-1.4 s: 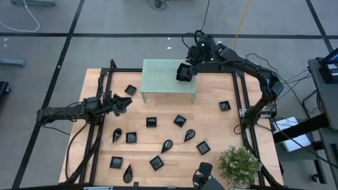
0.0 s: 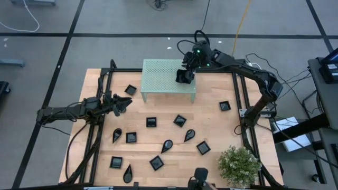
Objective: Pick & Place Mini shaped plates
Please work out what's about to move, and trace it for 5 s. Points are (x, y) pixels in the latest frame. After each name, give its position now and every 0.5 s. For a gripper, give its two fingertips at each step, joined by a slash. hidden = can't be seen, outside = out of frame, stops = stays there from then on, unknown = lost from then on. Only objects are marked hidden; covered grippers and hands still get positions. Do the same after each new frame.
black square mini plate: (130, 90) (130, 90) (130, 90) (130, 90) (130, 90) (130, 90) (130, 90) (130, 90) (131, 89) (131, 88) (134, 83)
robot's left gripper: (132, 99)/(132, 101) (132, 98)/(132, 101) (131, 97)/(132, 100) (129, 92)/(129, 94) (126, 87)/(127, 91) (120, 80)/(125, 85) (123, 86)/(128, 88) (124, 82)/(129, 83) (124, 86)/(129, 88) stops

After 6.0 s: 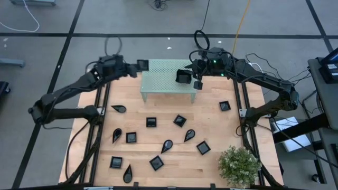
black square mini plate: (143, 65) (148, 72) (151, 75) stops
black square mini plate: (131, 137) (131, 137) (131, 137) (131, 137) (131, 137) (131, 137) (131, 137) (131, 137) (132, 138) (140, 131) (148, 121)
robot's left gripper: (139, 65)/(139, 65) (147, 74)/(147, 74) (147, 74)/(148, 74) (146, 74)/(149, 75) (131, 106)/(133, 108) (123, 114)/(125, 118) (127, 126)/(127, 131) (127, 132)/(127, 137) (131, 135)/(131, 139) (133, 139)/(133, 139) (147, 119)/(147, 119)

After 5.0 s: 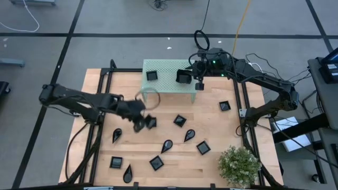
black square mini plate: (148, 121) (153, 80) (155, 73) (153, 74) stops
robot's left gripper: (147, 119)/(147, 119) (150, 82)/(150, 82) (151, 76)/(152, 76) (148, 75)/(149, 75) (148, 76)/(149, 76) (148, 78)/(152, 78) (147, 111)/(151, 113) (144, 120)/(148, 122) (144, 121)/(148, 123) (145, 125)/(145, 125) (148, 111)/(148, 111)

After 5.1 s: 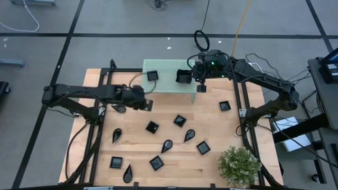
black square mini plate: (152, 127) (152, 127) (153, 128) (155, 129) (156, 118) (155, 96) (153, 84) (152, 73) stops
robot's left gripper: (149, 105)/(149, 105) (145, 115)/(147, 116) (146, 125)/(150, 128) (151, 130)/(151, 130) (154, 119)/(154, 119) (153, 90)/(153, 90) (148, 74)/(149, 74) stops

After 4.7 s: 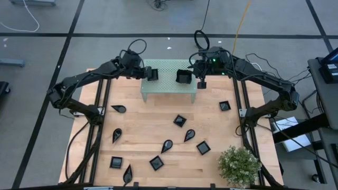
black square mini plate: (116, 162) (116, 162) (116, 162) (116, 162) (116, 162) (116, 162) (116, 162) (116, 162) (115, 164) (121, 162) (129, 136)
robot's left gripper: (149, 75)/(150, 75) (150, 75)/(150, 75) (148, 75)/(151, 74) (147, 74)/(150, 74) (141, 122)/(143, 124) (116, 148)/(121, 150) (106, 160)/(111, 162) (107, 158)/(111, 160) (110, 163)/(112, 164) (116, 163)/(116, 163) (126, 136)/(126, 136)

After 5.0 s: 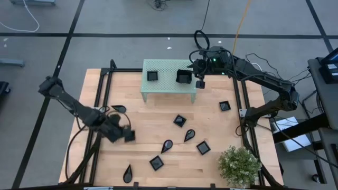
black square mini plate: (129, 136) (146, 102) (152, 75) (152, 74) (151, 74) (151, 73) (152, 74) (154, 75) (155, 78) stops
robot's left gripper: (126, 136)/(126, 136) (142, 103)/(143, 103) (148, 75)/(148, 75) (147, 69)/(148, 69) (148, 73)/(148, 73) (147, 72)/(147, 72) (148, 72)/(148, 72) (150, 74)/(151, 74) (150, 74)/(150, 74) (155, 82)/(156, 84) (155, 79)/(155, 84)

